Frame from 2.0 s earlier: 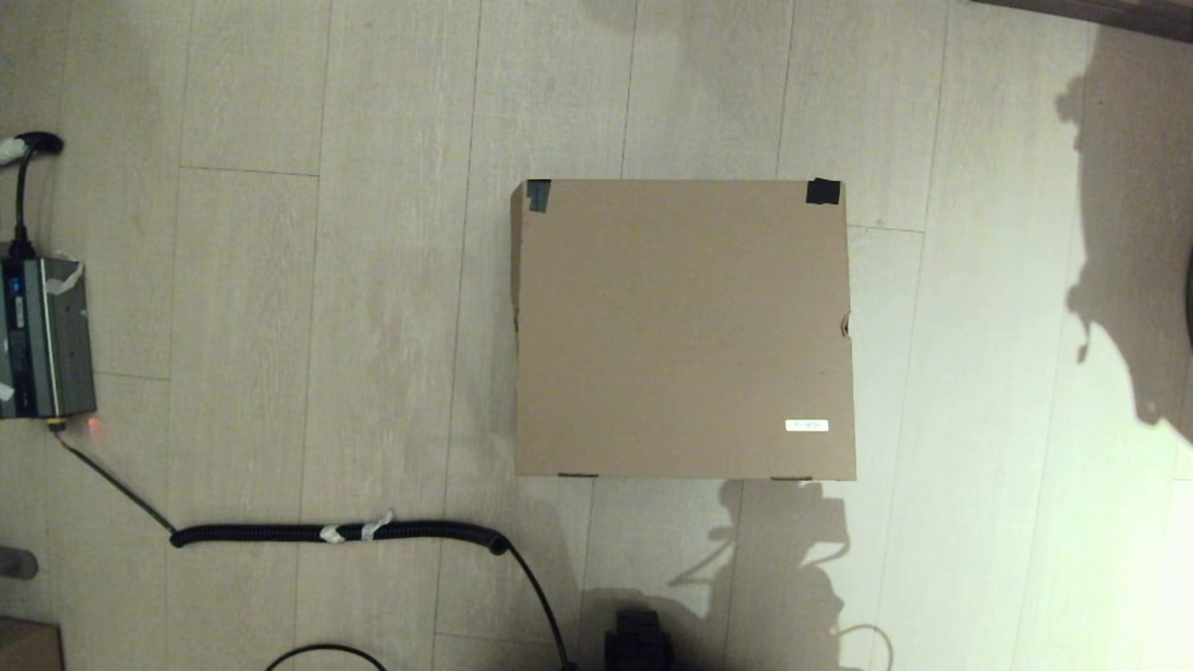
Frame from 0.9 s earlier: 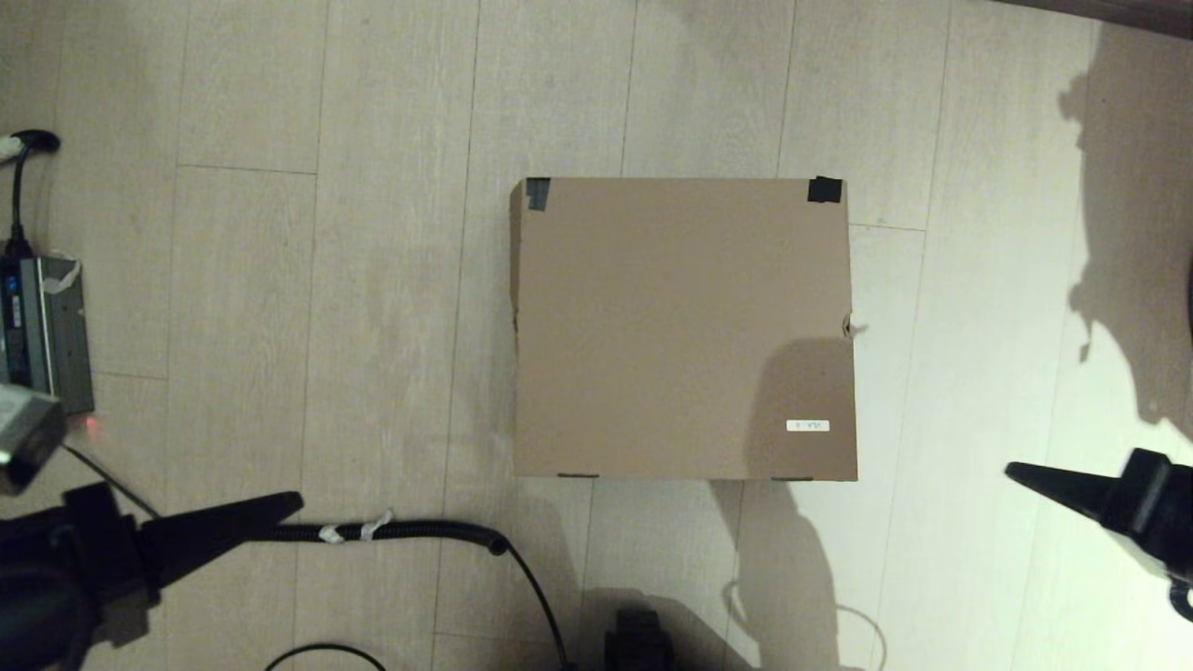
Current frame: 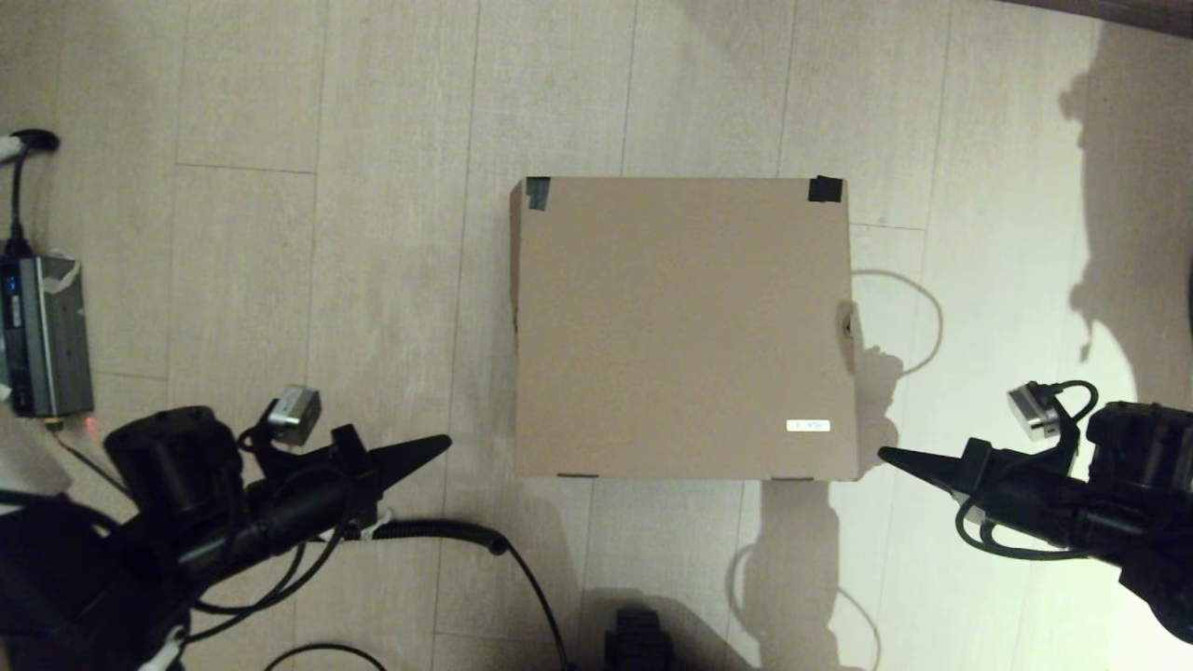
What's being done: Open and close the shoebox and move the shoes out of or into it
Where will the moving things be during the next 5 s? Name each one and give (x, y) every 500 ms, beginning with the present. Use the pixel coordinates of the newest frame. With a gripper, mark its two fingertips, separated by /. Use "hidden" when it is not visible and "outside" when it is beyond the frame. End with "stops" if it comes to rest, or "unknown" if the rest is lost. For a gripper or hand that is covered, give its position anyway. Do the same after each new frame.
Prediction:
brown cardboard shoebox: (684, 328) (684, 328) (684, 328) (681, 326) (681, 321) (682, 315) (682, 309) (685, 314) (688, 319) (702, 308) (716, 297)
robot's left gripper: (438, 463)/(439, 461) (481, 461)/(481, 460) (493, 460)/(494, 459) (511, 457)/(512, 456) (518, 447)/(519, 446) (513, 440)/(514, 439) (509, 446)/(510, 445) (509, 452)/(510, 450) (512, 446)/(513, 445) (510, 435)/(511, 434) (503, 372)/(504, 371)
robot's right gripper: (882, 456)/(883, 457) (845, 452)/(846, 453) (824, 448)/(824, 449) (809, 443)/(809, 443) (817, 437)/(817, 438) (828, 430)/(829, 430) (834, 438)/(835, 439) (833, 448)/(834, 449) (834, 443)/(834, 444) (844, 427)/(844, 428) (858, 343)/(858, 345)

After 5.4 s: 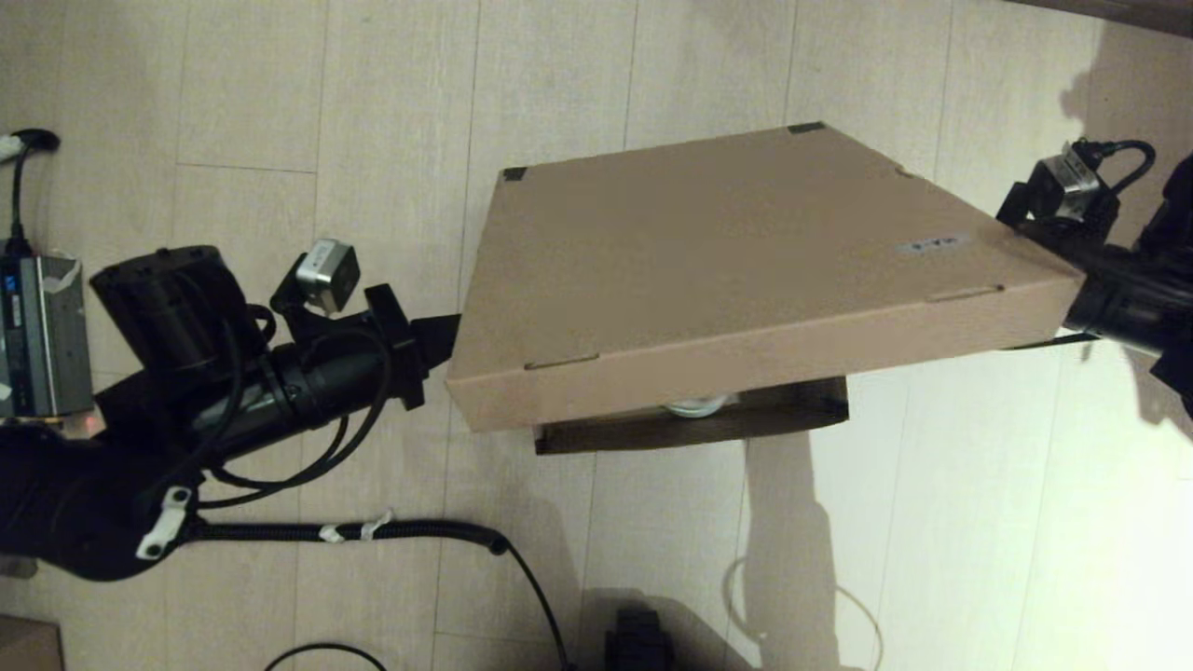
brown cardboard shoebox: (727, 289) (741, 257) (704, 223) (665, 197) (655, 202) (657, 204) (659, 206) (662, 209) stops
robot's left gripper: (492, 336)/(493, 334) (494, 322)/(494, 320) (532, 268)/(533, 266) (476, 219)/(477, 217) (457, 188)/(458, 186) (478, 295)/(480, 294) (506, 320)/(508, 318) (519, 329)/(520, 328) (519, 332)/(520, 331) (520, 313)/(522, 312) (498, 274)/(500, 273)
robot's right gripper: (874, 228)/(874, 231) (879, 134)/(878, 138) (909, 68)/(907, 73) (903, 124)/(901, 128) (888, 168)/(887, 171) (853, 261)/(854, 262) (854, 282)/(855, 283) (837, 314)/(838, 314) (842, 376)/(843, 377) (857, 394)/(858, 394) (871, 365)/(872, 365)

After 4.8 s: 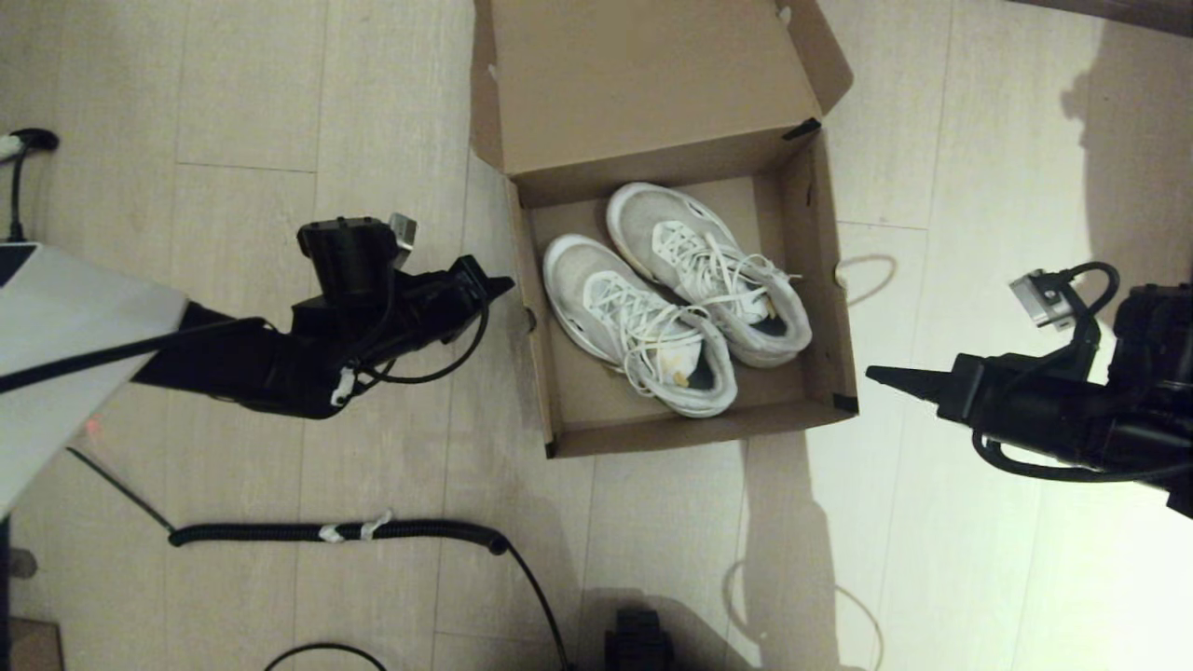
white sneaker: (639, 326) (639, 326) (644, 324) (648, 323) (649, 322) (649, 322) (647, 322) (645, 322) (648, 319) (651, 315) (659, 301)
white sneaker: (708, 272) (708, 272) (714, 273) (721, 274) (721, 274) (721, 274) (717, 275) (711, 276) (716, 272) (723, 268) (736, 251)
robot's left gripper: (504, 291)/(505, 290) (501, 248)/(502, 247) (522, 244)/(524, 242) (539, 238)/(540, 237) (514, 264)/(515, 263) (465, 276)/(466, 275) (410, 331)/(412, 330) (336, 361)/(338, 359) (279, 370)/(281, 369) (202, 412)/(203, 411) (166, 419)/(168, 418)
robot's right gripper: (869, 371)/(870, 372) (868, 357)/(870, 357) (852, 350)/(853, 351) (802, 373)/(804, 373) (777, 347)/(799, 344) (708, 356)/(763, 336) (697, 371)/(766, 341) (693, 366)/(744, 343) (705, 352)/(716, 347) (713, 334)/(725, 328) (728, 303)/(741, 297)

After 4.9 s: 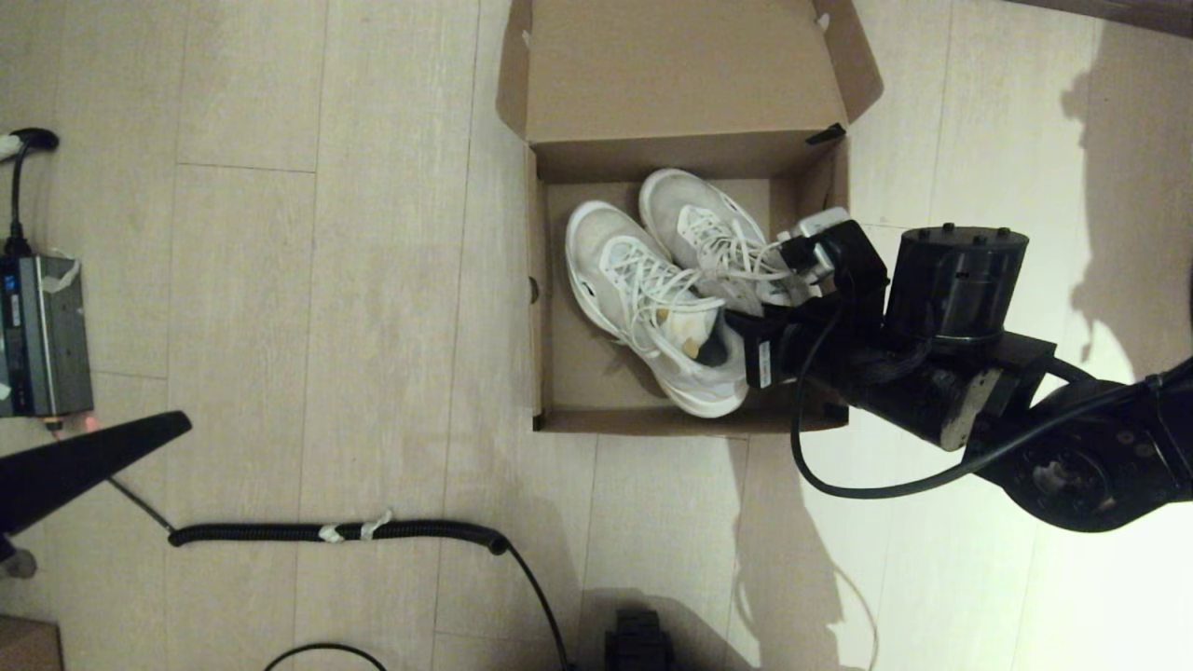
brown cardboard shoebox: (690, 203) (694, 193) (695, 185) (711, 179) (724, 174) stops
white sneaker: (656, 308) (670, 283) (716, 246) (892, 157) (1026, 109) (1051, 128) (1016, 179) (982, 225) (958, 246) stops
white sneaker: (731, 259) (753, 229) (807, 196) (1009, 130) (1132, 96) (1146, 120) (1114, 180) (1077, 238) (1025, 284) stops
robot's left gripper: (170, 419)/(171, 418) (153, 439)/(155, 438) (158, 489)/(159, 488) (157, 511)/(158, 510) (162, 522)/(163, 521) (158, 530)/(160, 529) (165, 533)/(167, 532) (160, 503)/(161, 502) (183, 457)/(184, 455) (318, 400)/(319, 398) (441, 324)/(443, 322)
robot's right gripper: (724, 312)/(737, 307) (742, 278)/(756, 273) (816, 219)/(832, 214) (1010, 134)/(1030, 133) outside outside (1173, 153)/outside (1081, 232)/(1107, 235) (1038, 243)/(1107, 250) (983, 211)/(987, 211) (924, 198)/(927, 199)

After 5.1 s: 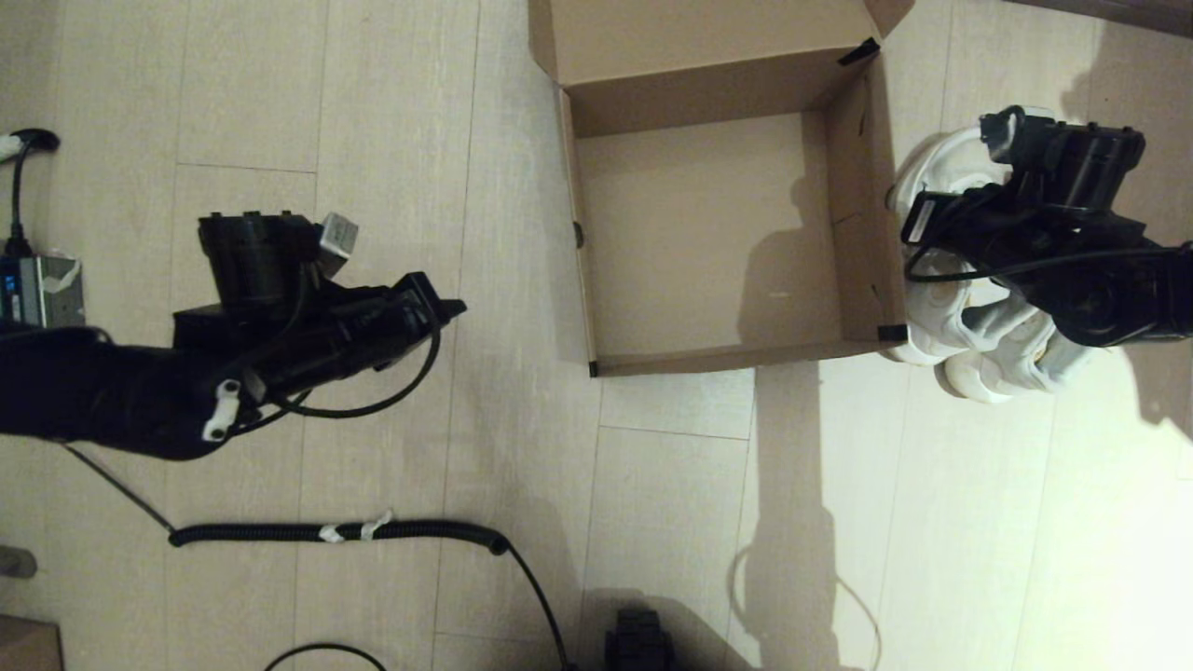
brown cardboard shoebox: (727, 173) (720, 175) (709, 180) (698, 184) (691, 190) (709, 198) (710, 199) (710, 199) (710, 199) (709, 210) (706, 227)
robot's left gripper: (451, 316)/(453, 315) (523, 291)/(525, 290) (512, 277)/(514, 277) (503, 257)/(505, 256) (518, 257)/(520, 256) (524, 287)/(527, 286) (511, 290)/(513, 289) (584, 282)/(586, 282) (585, 331)/(588, 331) (590, 379)/(593, 380) (594, 467)/(597, 468)
robot's right gripper: (920, 202)/(923, 202) (909, 210)/(912, 210) (870, 242)/(873, 243) (840, 284)/(842, 284) (831, 318)/(834, 318) (830, 350)/(833, 350) (838, 369)/(840, 368) (809, 383)/(812, 383) (798, 385)/(801, 385) (800, 407)/(803, 407) (800, 458)/(802, 457)

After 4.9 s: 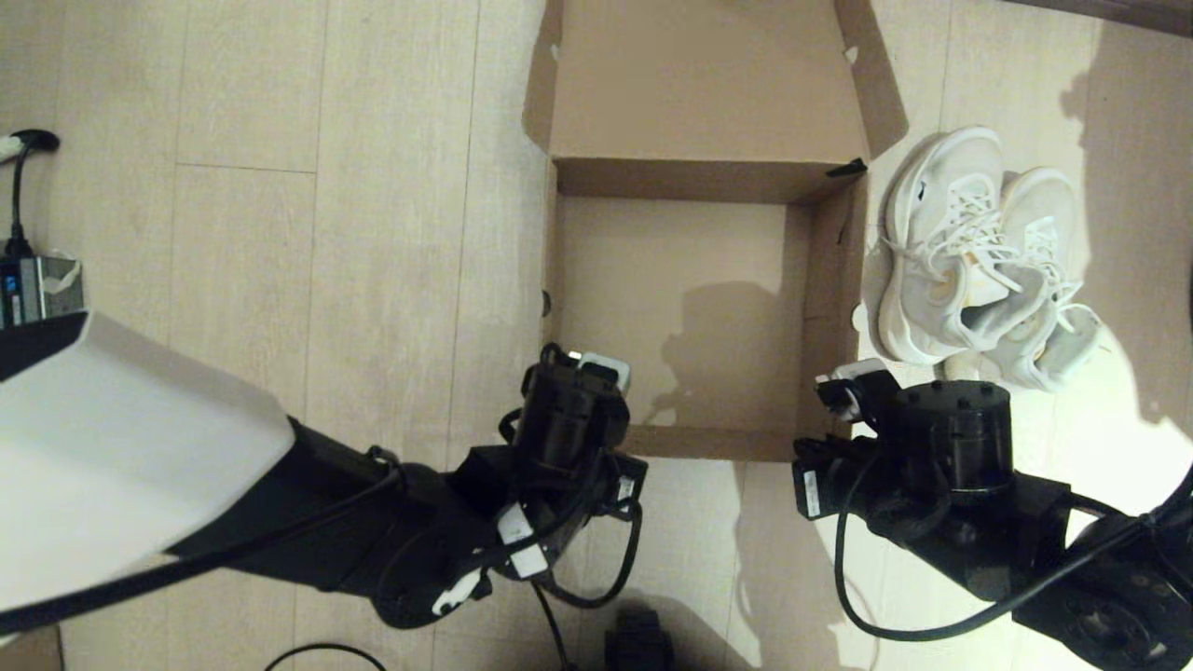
white sneaker: (958, 246) (958, 246) (958, 246) (958, 246) (956, 247) (953, 247) (951, 248) (993, 218) (1036, 188) (1062, 170) (1053, 177)
white sneaker: (1025, 287) (1025, 287) (1025, 287) (1025, 287) (1025, 288) (1024, 288) (1023, 289) (1069, 260) (1114, 230) (1145, 219) (1146, 242)
robot's left gripper: (596, 443)/(598, 444) (597, 456)/(600, 457) (502, 324)/(505, 325) (291, 323)/(294, 323) (242, 339)/(245, 338) (243, 349)/(247, 349) (247, 360)/(251, 359) (256, 364)/(259, 363) (259, 381)/(263, 381) (265, 406)/(268, 406) (319, 413)/(322, 412)
robot's right gripper: (797, 447)/(799, 446) (801, 429)/(804, 428) (899, 349)/(903, 349) (1052, 321)/(1057, 322) (1024, 303)/(1094, 318) (988, 313)/(1064, 342) (962, 307)/(1024, 331) (986, 301)/(1014, 311) (1057, 255)/(1088, 266) (1174, 212)/outside (1152, 225)/(1179, 242)

